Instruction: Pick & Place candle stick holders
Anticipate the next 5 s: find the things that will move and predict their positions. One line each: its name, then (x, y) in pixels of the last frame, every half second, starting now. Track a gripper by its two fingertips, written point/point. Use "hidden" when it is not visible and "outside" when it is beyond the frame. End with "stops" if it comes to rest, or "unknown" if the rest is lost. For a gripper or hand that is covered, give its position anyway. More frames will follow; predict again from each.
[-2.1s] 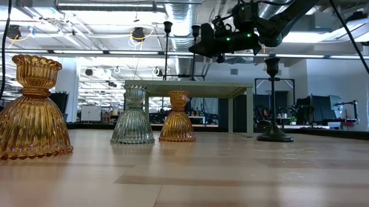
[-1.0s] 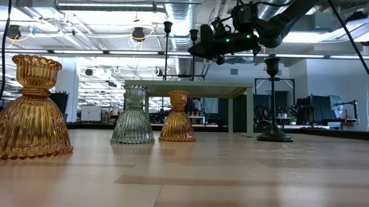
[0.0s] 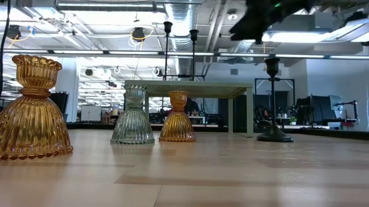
short black metal candlestick holder: (274, 100) (274, 100) (274, 100) (274, 100) (274, 100) (274, 100) (267, 94) (250, 78) (233, 62) (220, 59) (219, 64)
robot's left gripper: outside (90, 2)/(90, 2) stops
robot's right gripper: (231, 32)/(231, 38) (279, 38)/(276, 44) (292, 67)/(288, 74) (292, 87)/(288, 93) (281, 91)/(275, 100) (269, 93)/(267, 97) (266, 87)/(265, 88) (250, 38)/(250, 38) (223, 35)/(223, 35) (217, 56)/(217, 56) (216, 62)/(216, 62)

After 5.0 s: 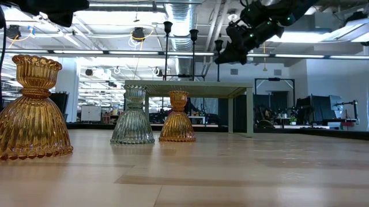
robot's left gripper: (90, 1)/(90, 1) (90, 1)/(90, 1) (90, 1)/(90, 1) (90, 1)/(90, 1) (91, 6)/(90, 5) (91, 18)/(91, 18) stops
robot's right gripper: (216, 62)/(216, 62) (217, 64)/(217, 64) (216, 61)/(217, 64) (241, 38)/(243, 45) (271, 30)/(270, 34) (267, 53)/(267, 54) (251, 66)/(251, 66) (219, 94)/(219, 95) (189, 97)/(189, 107) (180, 96)/(184, 109) (175, 97)/(180, 108)

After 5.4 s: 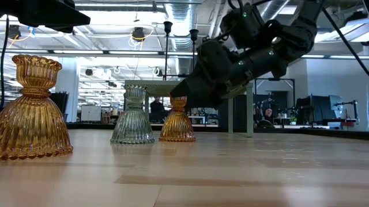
amber ribbed glass candlestick holder: (178, 117) (165, 116) (158, 115) (161, 116) (161, 117) (161, 117) (161, 117) (161, 117) (161, 117) (161, 117) (177, 117)
clear ribbed glass candlestick holder: (133, 115) (130, 115) (128, 114) (128, 114) (128, 114) (128, 114) (128, 114) (128, 114) (128, 114) (128, 114) (146, 115)
medium black metal candlestick holder: (194, 59) (194, 59) (194, 59) (194, 59) (194, 59) (194, 59) (194, 59) (194, 59) (194, 59) (194, 59) (202, 60)
tall black metal candlestick holder: (167, 55) (167, 55) (167, 55) (167, 55) (167, 55) (167, 55) (167, 55) (167, 55) (167, 55) (167, 55) (175, 55)
white perforated metal shelf: (189, 107) (189, 107) (189, 107) (189, 107) (189, 107) (189, 107) (189, 107) (189, 107) (189, 107) (189, 107) (202, 107)
robot's left gripper: (91, 17)/(91, 17) (91, 17)/(91, 17) (84, 13)/(84, 12) (76, 22)/(76, 22) (77, 19)/(77, 19) (77, 18)/(77, 18) (77, 18)/(77, 18) (77, 18)/(77, 18) (114, 75)/(114, 75) (144, 99)/(144, 99) (172, 103)/(172, 103)
robot's right gripper: (172, 95)/(177, 105) (175, 102)/(176, 105) (178, 106)/(178, 106) (179, 106)/(179, 106) (180, 106)/(180, 106) (178, 101)/(178, 101) (179, 99)/(179, 99) (178, 92)/(178, 92) (187, 80)/(187, 80) (211, 68)/(211, 68) (216, 71)/(216, 71)

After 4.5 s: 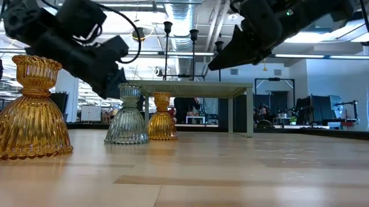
short black metal candlestick holder: (220, 65) (226, 66) (229, 67) stops
amber ribbed glass candlestick holder: (161, 117) (177, 117) (186, 117) (191, 117) (195, 117) stops
clear ribbed glass candlestick holder: (128, 114) (146, 115) (156, 115) (159, 116) stops
medium black metal candlestick holder: (194, 59) (202, 60) (206, 60) stops
tall black metal candlestick holder: (167, 55) (175, 55) (179, 55) stops
white perforated metal shelf: (189, 107) (202, 107) (209, 108) (209, 108) (209, 108) (209, 108) (209, 108) (209, 108) (207, 108) stops
robot's left gripper: (144, 99)/(144, 99) (172, 103)/(172, 103) (177, 102)/(177, 102) (158, 95)/(158, 95) (154, 90)/(154, 90) (163, 86)/(163, 86) (172, 83)/(172, 83) (165, 90)/(165, 90) (159, 91)/(159, 91) (158, 90)/(158, 90) (156, 90)/(156, 90)
robot's right gripper: (211, 68)/(211, 68) (216, 71)/(216, 71) (217, 72)/(217, 72) (218, 73)/(218, 73) (218, 73)/(218, 73) (218, 73)/(218, 73) (219, 75)/(219, 75) stops

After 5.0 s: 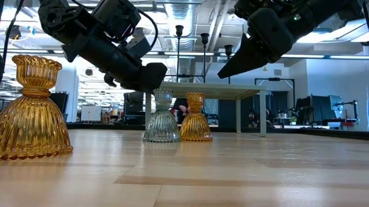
amber ribbed glass candlestick holder: (195, 117) (195, 117) (195, 117) (195, 117) (195, 117) (195, 117) (199, 117) (206, 117) stops
robot's left gripper: (156, 90)/(156, 90) (163, 88)/(163, 88) (167, 98)/(167, 98) (171, 97)/(171, 97) (168, 94)/(168, 94) (169, 89)/(169, 89) (188, 105)/(188, 105) (193, 101)/(193, 101) (152, 81)/(152, 81) (136, 62)/(136, 62) (136, 62)/(136, 62)
robot's right gripper: (220, 76)/(220, 76) (220, 77)/(220, 77) (228, 79)/(228, 79) (228, 79)/(228, 79) (228, 79)/(228, 79) (228, 79)/(228, 79) (231, 83)/(231, 83) (246, 104)/(246, 104) (232, 95)/(232, 95) (230, 102)/(230, 102) (219, 95)/(219, 99)

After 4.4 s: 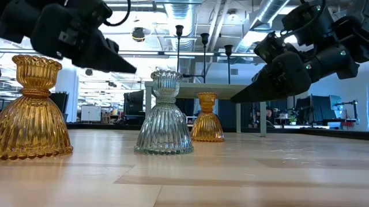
amber ribbed glass candlestick holder: (206, 117) (206, 117) (206, 117) (206, 117) (221, 83) (235, 48) (239, 56) (239, 67) (238, 72) stops
robot's right gripper: (230, 102)/(230, 102) (224, 94)/(223, 98) (202, 113)/(204, 114) (200, 107)/(201, 109) (203, 72)/(204, 76) (232, 30)/(232, 36) (236, 48)/(238, 51) (232, 64)/(235, 66) (231, 67)/(234, 68) (226, 56)/(233, 60) (235, 24)/(239, 31)

